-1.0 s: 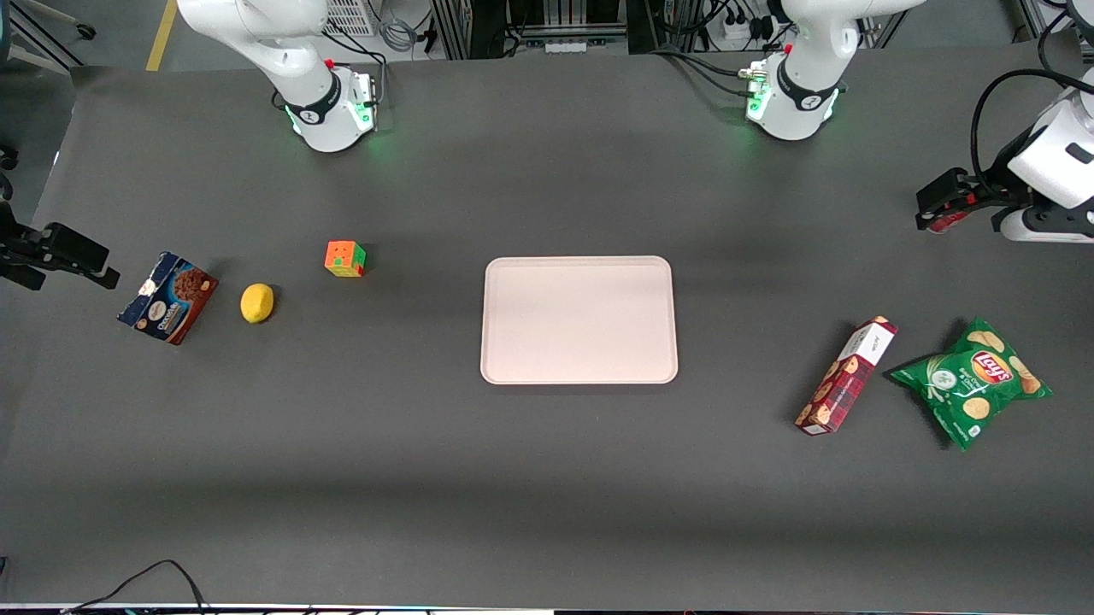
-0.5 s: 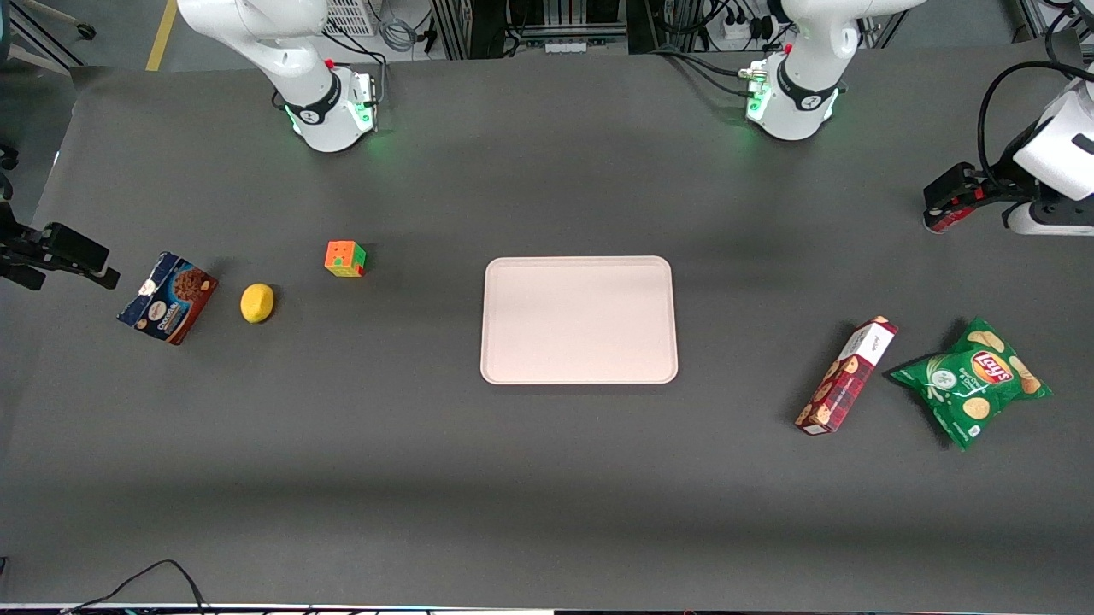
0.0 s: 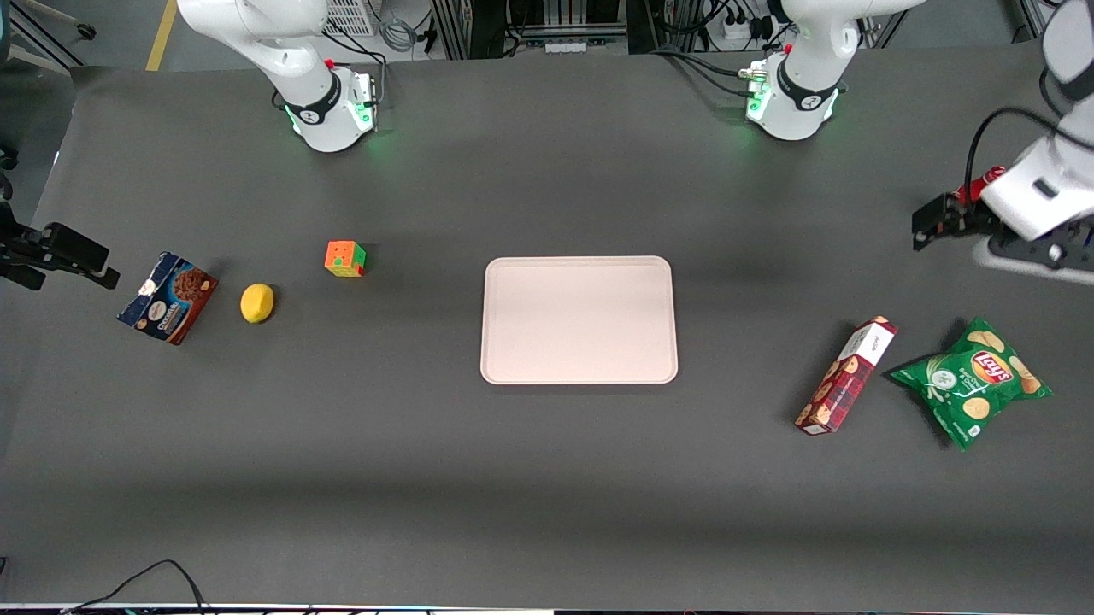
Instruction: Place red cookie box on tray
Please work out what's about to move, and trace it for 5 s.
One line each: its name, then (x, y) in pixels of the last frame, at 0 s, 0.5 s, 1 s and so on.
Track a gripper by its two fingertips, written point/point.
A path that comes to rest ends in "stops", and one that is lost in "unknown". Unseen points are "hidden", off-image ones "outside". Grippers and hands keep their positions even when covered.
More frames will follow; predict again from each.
red cookie box: (846, 374) (846, 374) (846, 374) (846, 374) (846, 374) (846, 375) (847, 376) (833, 331) (767, 281) (691, 264) (659, 279)
gripper: (917, 246)/(987, 257) (895, 315)/(954, 342) (863, 346)/(913, 376) (843, 358)/(888, 388) (832, 363)/(875, 393) (832, 369)/(859, 388) (840, 377)/(856, 387) (828, 338)/(847, 347) (763, 278)/(784, 282) (678, 267)/(698, 268) (649, 276)/(666, 277)

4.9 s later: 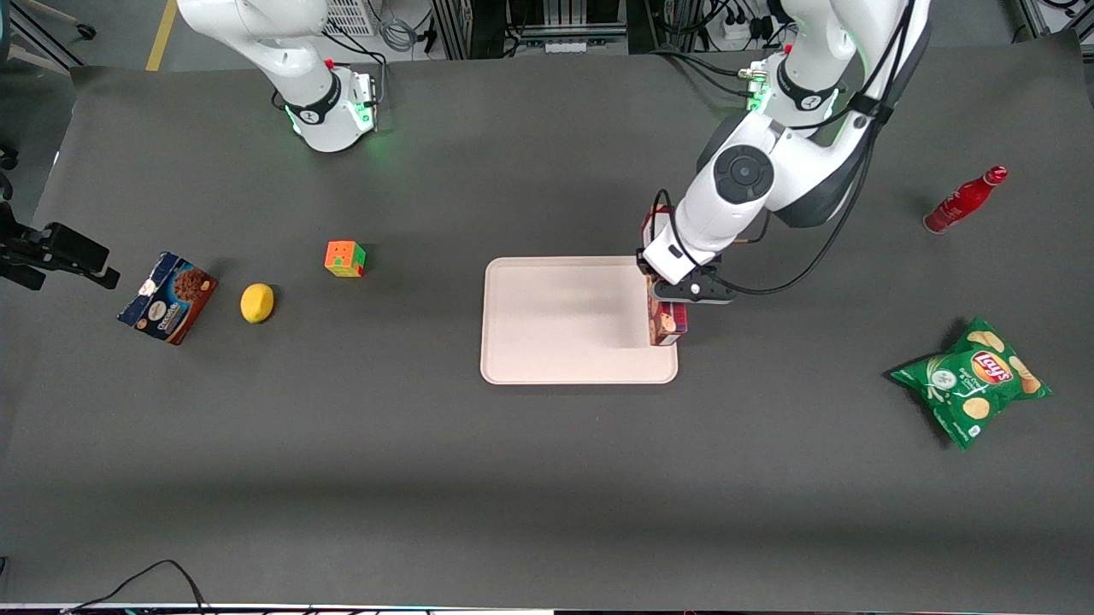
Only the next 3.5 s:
red cookie box: (663, 277) (647, 286) (656, 301) stops
gripper: (654, 277)/(671, 277) (636, 286)/(653, 286) (647, 302)/(663, 302) (643, 305)/(670, 305) (637, 311)/(682, 310) (680, 315)/(730, 315) (807, 307)/(866, 309) (912, 262)/(983, 264)

